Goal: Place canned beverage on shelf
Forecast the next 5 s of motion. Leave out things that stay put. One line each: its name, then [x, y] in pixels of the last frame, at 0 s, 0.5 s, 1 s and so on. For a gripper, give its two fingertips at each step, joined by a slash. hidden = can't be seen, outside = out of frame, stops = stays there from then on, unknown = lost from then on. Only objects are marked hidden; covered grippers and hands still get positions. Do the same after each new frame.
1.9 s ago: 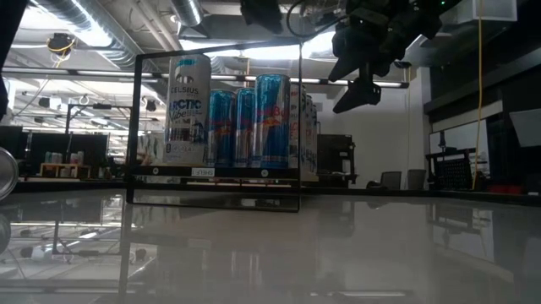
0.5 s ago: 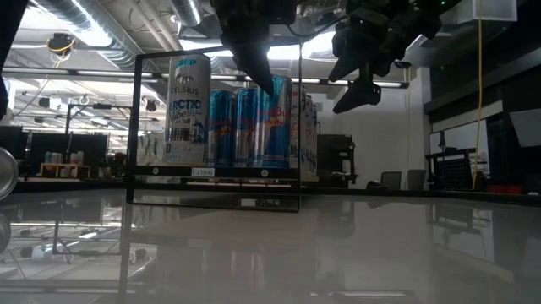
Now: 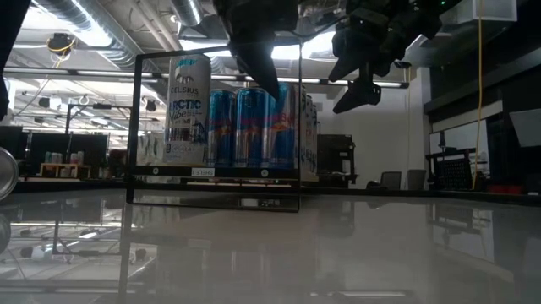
robot's left gripper: [275, 94]/[275, 93] [276, 85]/[276, 84] [217, 23]/[216, 20] [179, 10]/outside [175, 8]/outside [174, 11]/outside [167, 0]/outside [63, 46]/[53, 11] outside outside outside

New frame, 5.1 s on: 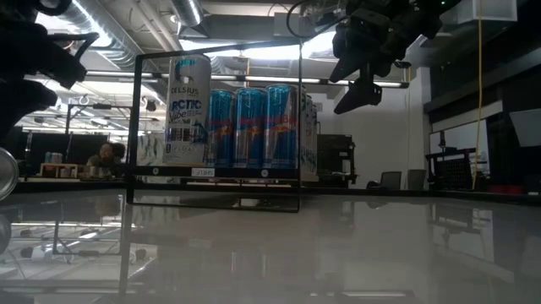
white Celsius can: [2, 174] [0, 174] [0, 174] [3, 172] [26, 123] [69, 62] [105, 14] hidden hidden hidden hidden
robot's left gripper: outside outside outside outside outside [85, 92]/[54, 58] [165, 10]/outside outside outside outside outside
robot's right gripper: [331, 82]/[336, 112] [331, 82]/[336, 112] [331, 82]/[336, 112] [331, 82]/[336, 112] [331, 82]/[336, 112] [328, 80]/[333, 110] [329, 65]/[328, 101] [334, 54]/[329, 95] [356, 2]/[338, 43] outside outside

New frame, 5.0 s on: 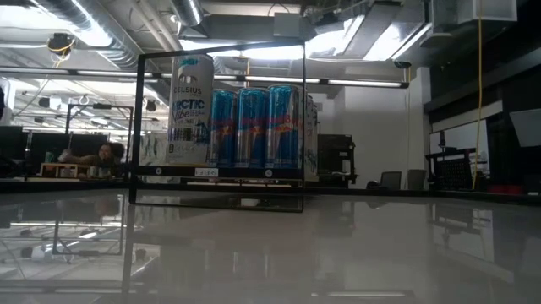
robot's left gripper: outside outside outside outside outside outside outside outside outside [292, 10]/outside [281, 23]/[284, 13]
robot's right gripper: outside outside outside outside outside outside outside outside outside outside outside/[402, 12]

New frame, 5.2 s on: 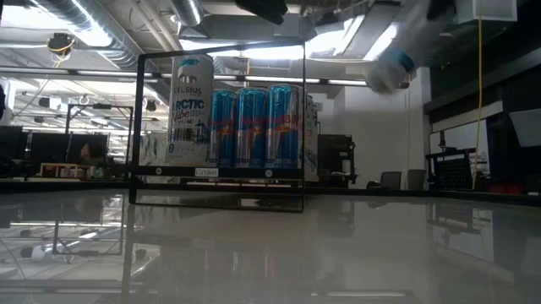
white Celsius can: [410, 44] [428, 102] [433, 124] [433, 131] [462, 128] [454, 115] [417, 121] [396, 138] [399, 155] [400, 160] [400, 160]
robot's right gripper: [428, 20]/[420, 39] [444, 78]/[423, 91] [450, 99]/[410, 104] [448, 105]/[408, 108] [473, 92]/[459, 104] [454, 77]/[459, 89] [413, 96]/[437, 99] [379, 120]/[407, 120] [389, 143]/[414, 141] [386, 145]/[412, 143] [382, 147]/[417, 145]

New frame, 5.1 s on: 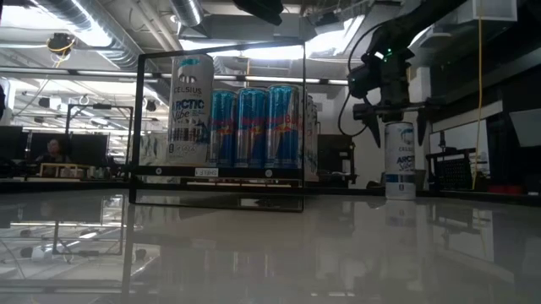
robot's left gripper: [279, 24]/[279, 13] [279, 24]/[279, 13] [279, 24]/[279, 13] [279, 24]/[279, 13] [268, 32]/[267, 26] [248, 17]/[245, 9] [247, 16]/[244, 8] [248, 16]/[244, 8] [248, 16]/[245, 8] [247, 16]/[245, 7] [229, 8]/outside
robot's right gripper: [380, 146]/[419, 145] [381, 145]/[419, 145] [372, 126]/[407, 129] [375, 91]/[390, 97] [373, 81]/[368, 92] [386, 88]/[377, 97] [398, 118]/[383, 122] [407, 137]/[390, 136] [409, 140]/[391, 139] [409, 140]/[392, 139] [404, 138]/[394, 139]

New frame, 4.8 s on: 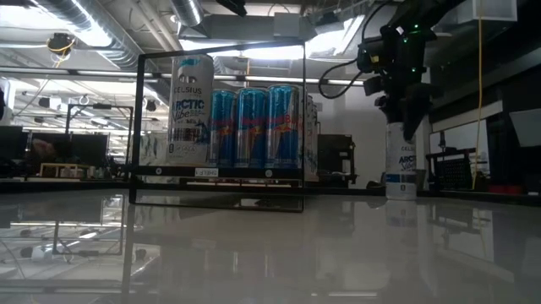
white Celsius can: [402, 160] [406, 150] [394, 107] [362, 64] [315, 50] [277, 62] [262, 91] [252, 101] [252, 105] stops
robot's left gripper: [245, 15]/[243, 6] [202, 16]/[198, 2] [168, 39]/[163, 25] [162, 65]/[156, 55] stops
robot's right gripper: [404, 138]/[392, 139] [406, 130]/[396, 133] [402, 94]/[397, 102] [370, 14]/[373, 37] [331, 12]/[337, 38] [289, 18]/[295, 43] [275, 51]/[282, 70] [262, 66]/[267, 82] [262, 67]/[267, 82] [262, 66]/[266, 82] [261, 72]/[265, 87]

